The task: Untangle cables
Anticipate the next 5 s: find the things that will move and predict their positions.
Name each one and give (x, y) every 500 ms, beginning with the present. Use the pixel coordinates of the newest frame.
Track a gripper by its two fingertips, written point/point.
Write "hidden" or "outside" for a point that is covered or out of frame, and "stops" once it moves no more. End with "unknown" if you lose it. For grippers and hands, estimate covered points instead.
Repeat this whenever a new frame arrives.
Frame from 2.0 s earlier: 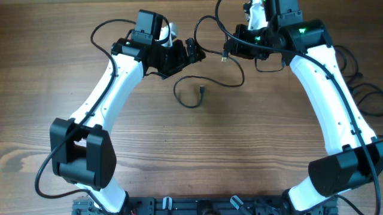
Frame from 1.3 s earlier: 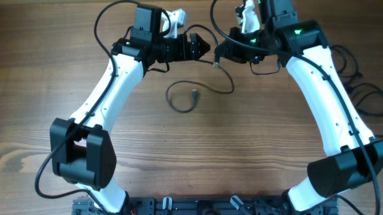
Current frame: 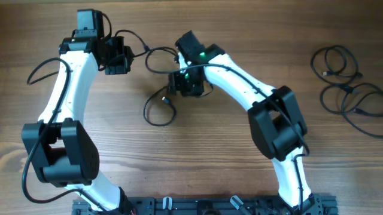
black USB cable: (157, 81) (154, 85) (161, 89) (165, 113) (164, 133) (162, 112) (189, 90) (193, 89) (186, 90) (255, 37) (312, 18)
robot's left gripper: (133, 59)/(133, 58) (124, 66)/(124, 65) (125, 70)/(125, 69) (172, 74)/(173, 73) (170, 115)/(171, 114) (156, 103)/(177, 87) (183, 78)/(209, 70) (134, 72)/(155, 55) (117, 76)/(136, 56) stops
robot's right gripper: (167, 94)/(182, 95) (170, 112)/(174, 112) (182, 105)/(182, 105) (175, 62)/(188, 65) (194, 64)/(208, 67) (195, 73)/(210, 75) (232, 56)/(247, 61) (208, 70)/(230, 70) (207, 113)/(216, 114) (272, 19)/(273, 20) (351, 0)/(351, 0)

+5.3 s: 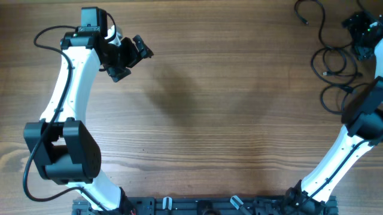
robot's left gripper: (131, 71)/(152, 54) (128, 70)/(150, 54) (123, 65)/(147, 51) (123, 65)/(147, 51) (122, 65)/(147, 51) (122, 65)/(146, 51) (122, 65)/(146, 51) (122, 65)/(146, 51) (117, 64)/(145, 58) (102, 100)/(130, 96) (102, 109)/(131, 108)
robot's right gripper: (344, 21)/(354, 45) outside/(361, 22) (246, 41)/(279, 45) (249, 43)/(284, 46) (256, 33)/(294, 12) (271, 102)/(304, 94) (266, 114)/(296, 108) stops

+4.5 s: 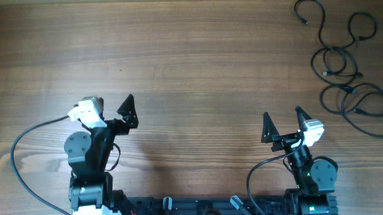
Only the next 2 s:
robot's left gripper: (102, 100)/(130, 96) (102, 109)/(131, 108) (107, 114)/(136, 114) stops

